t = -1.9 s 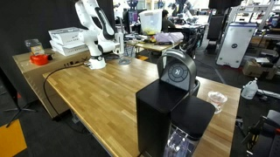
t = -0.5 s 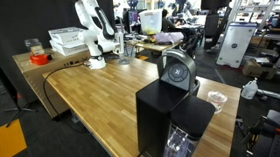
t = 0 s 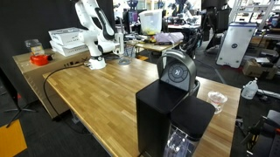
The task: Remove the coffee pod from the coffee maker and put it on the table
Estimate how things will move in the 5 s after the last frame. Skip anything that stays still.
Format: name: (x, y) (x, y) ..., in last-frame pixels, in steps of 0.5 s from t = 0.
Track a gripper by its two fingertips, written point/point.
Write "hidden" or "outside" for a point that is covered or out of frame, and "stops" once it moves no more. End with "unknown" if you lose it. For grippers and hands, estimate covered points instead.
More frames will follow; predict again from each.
gripper: (205, 41)/(216, 45) (204, 41)/(215, 45) (203, 46)/(222, 47) (202, 49)/(223, 49) (199, 51)/(221, 49) (193, 61)/(217, 59) (192, 61)/(216, 59) (186, 61)/(208, 61) (178, 72)/(197, 74) (178, 73)/(198, 75) (180, 77)/(200, 80)

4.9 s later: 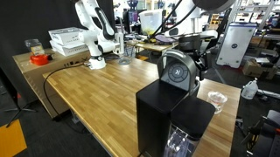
gripper: (181, 77)/(200, 80) (179, 78)/(199, 81) (179, 79)/(199, 82) (179, 79)/(191, 81) (180, 79)/(183, 79) (181, 79)/(182, 79) (181, 77)/(182, 78) (183, 71)/(183, 71) (183, 55)/(184, 55) (188, 42)/(188, 43) (193, 38)/(193, 38)

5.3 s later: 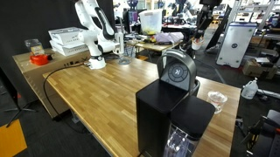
white coffee pod: (197, 44) (202, 45) (203, 54) (205, 68) (207, 73) (207, 73) (207, 74) (207, 83) (207, 86) (207, 88) (205, 90)
gripper: (197, 37)/(197, 38) (203, 38)/(203, 38) (204, 45)/(204, 45) (205, 64)/(205, 65) (207, 68)/(207, 68) (207, 67)/(207, 67) (207, 69)/(207, 69) (206, 77)/(207, 78) (206, 82)/(206, 82) (206, 82)/(206, 82) (205, 84)/(205, 84)

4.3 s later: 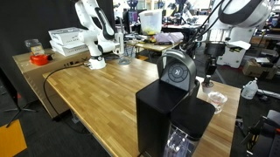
white coffee pod: (207, 87) (206, 89) (204, 92) (202, 94) (202, 93) hidden hidden hidden hidden hidden hidden
gripper: (206, 82)/(206, 82) (205, 83)/(206, 83) (204, 87)/(204, 87) (201, 88)/(202, 88) (202, 89)/(202, 89) (198, 86)/(198, 86) (194, 89)/(194, 89) (192, 93)/(192, 93) (192, 98)/(192, 98) (190, 100)/(191, 101) (188, 99)/(191, 101)

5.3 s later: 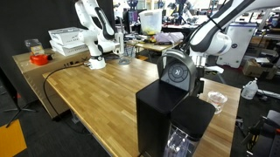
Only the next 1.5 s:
gripper: (190, 97)/(196, 101) (217, 101)/(231, 109) (219, 91)/(229, 102) (219, 91)/(229, 102)

